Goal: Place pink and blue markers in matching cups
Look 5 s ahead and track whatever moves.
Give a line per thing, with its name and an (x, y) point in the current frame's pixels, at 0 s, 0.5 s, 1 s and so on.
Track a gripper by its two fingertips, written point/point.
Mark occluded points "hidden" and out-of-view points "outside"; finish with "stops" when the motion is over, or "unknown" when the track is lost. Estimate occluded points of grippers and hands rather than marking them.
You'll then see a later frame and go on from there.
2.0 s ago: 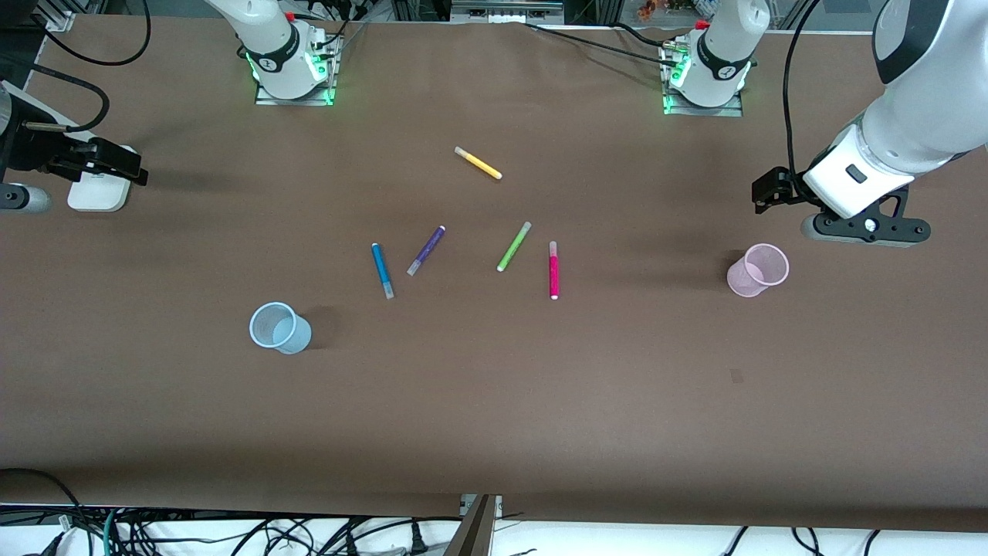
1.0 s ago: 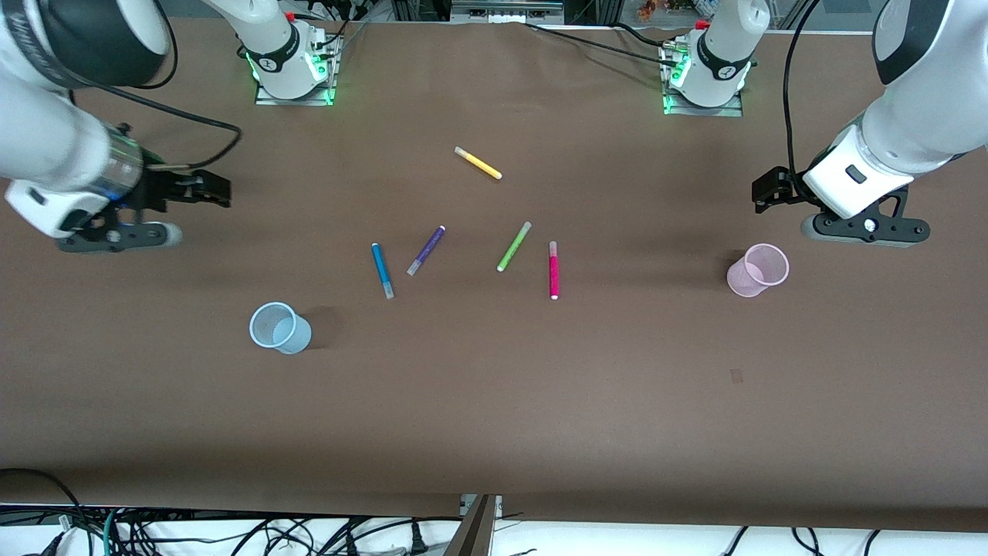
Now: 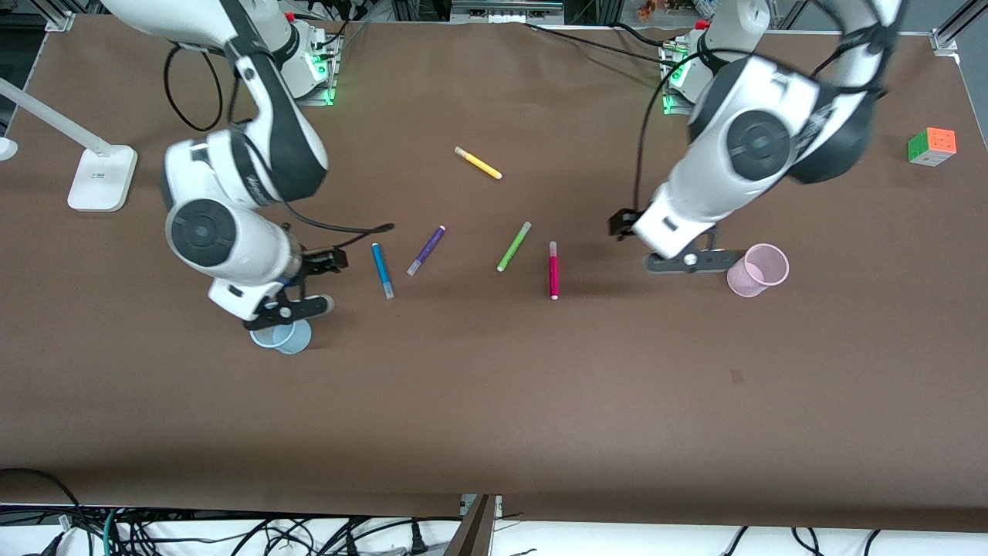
blue marker: (381, 270) (381, 270) (381, 270) (381, 270) (381, 270) (381, 270) hidden hidden hidden (286, 335) (282, 331)
pink marker: (553, 270) (553, 270) hidden hidden hidden hidden (745, 261) (769, 269) (766, 264) (764, 266) (758, 268)
robot's left gripper: (618, 235)/(667, 234) (554, 257)/(596, 255) (543, 272)/(582, 271) (540, 274)/(569, 274) (559, 281)/(567, 280) (651, 262)/(661, 262) (757, 269)/(766, 274) (760, 264)/(764, 272) (764, 256)/(766, 264) (756, 259)/(757, 268) (762, 251)/(766, 277)
robot's right gripper: (288, 281)/(336, 270) (328, 305)/(371, 293) (355, 314)/(394, 301) (359, 304)/(397, 291) (365, 301)/(398, 289) (379, 297)/(386, 295) (372, 313)/(379, 310) (331, 327)/(338, 322) (310, 338)/(316, 331) (301, 348)/(306, 340) (293, 342)/(297, 334)

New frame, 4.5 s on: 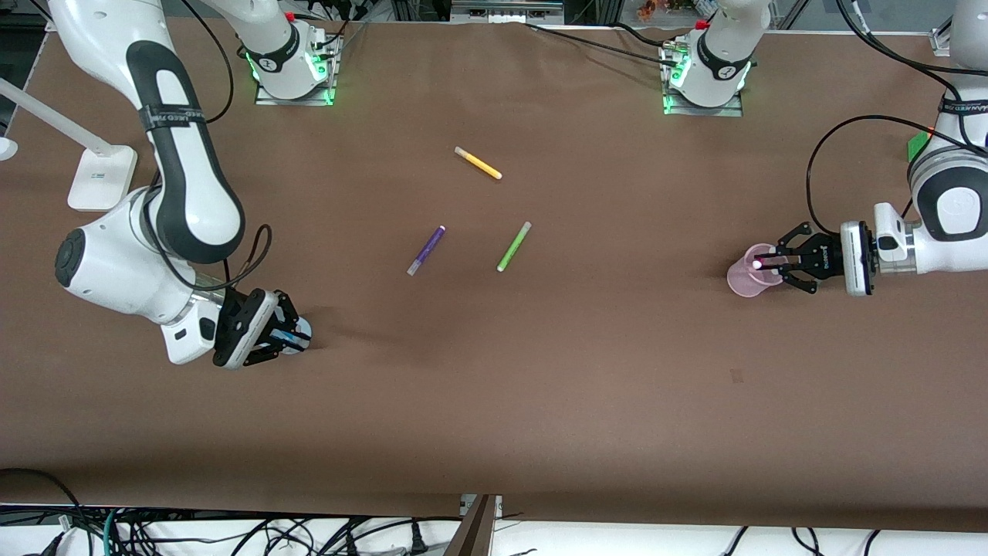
robot's left gripper: (756, 259)/(757, 268) (762, 251)/(766, 277) (817, 239)/(837, 280) (845, 220)/(894, 247) (790, 213)/(853, 221) (774, 213)/(836, 220) (768, 212)/(830, 220) (775, 214)/(836, 220) (785, 206)/(848, 212) (778, 178)/(842, 184) (780, 185)/(842, 189)
robot's right gripper: (301, 348)/(306, 340) (294, 342)/(297, 334) (286, 338)/(290, 325) (260, 351)/(283, 311) (214, 322)/(252, 301) (166, 275)/(218, 270) (144, 204)/(200, 206) (105, 178)/(164, 183) stops

